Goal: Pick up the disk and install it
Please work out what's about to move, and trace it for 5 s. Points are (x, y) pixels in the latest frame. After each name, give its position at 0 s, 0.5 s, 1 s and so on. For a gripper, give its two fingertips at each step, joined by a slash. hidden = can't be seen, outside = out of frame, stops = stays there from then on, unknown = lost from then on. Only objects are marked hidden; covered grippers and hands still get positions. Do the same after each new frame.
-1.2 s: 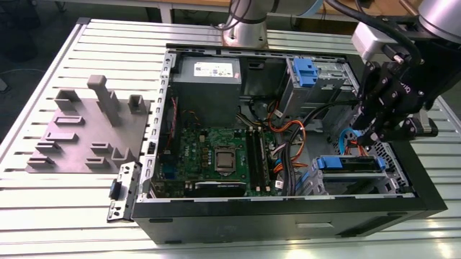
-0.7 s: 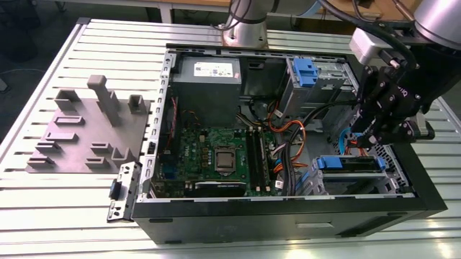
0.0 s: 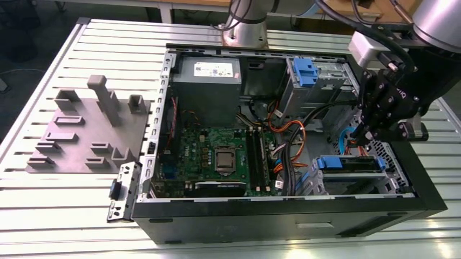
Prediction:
gripper: (359, 137)/(362, 142) (359, 139)/(360, 142) (358, 143)/(360, 146) (356, 147)/(358, 150) (356, 150)/(357, 153) (354, 151)/(356, 155) stops

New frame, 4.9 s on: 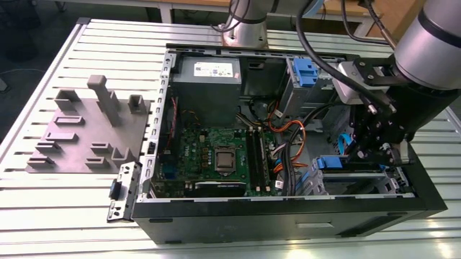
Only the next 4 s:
gripper: (353, 154)/(354, 157) (352, 153)/(354, 157) (351, 155)/(353, 158) (351, 155)/(352, 158) (351, 154)/(352, 158) (353, 150)/(356, 157) (355, 147)/(358, 155) stops

